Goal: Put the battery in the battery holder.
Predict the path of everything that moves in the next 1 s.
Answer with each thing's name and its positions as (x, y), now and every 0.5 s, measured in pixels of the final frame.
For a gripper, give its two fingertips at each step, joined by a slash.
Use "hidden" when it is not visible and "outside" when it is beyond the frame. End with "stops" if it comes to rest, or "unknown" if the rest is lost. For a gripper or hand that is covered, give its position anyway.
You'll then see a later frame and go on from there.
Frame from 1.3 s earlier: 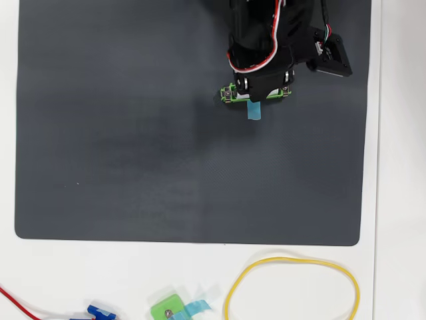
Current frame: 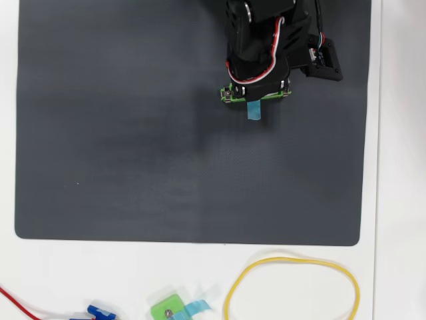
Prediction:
gripper: (246, 89)/(246, 89) (243, 86)/(243, 86) (240, 78)/(240, 78)

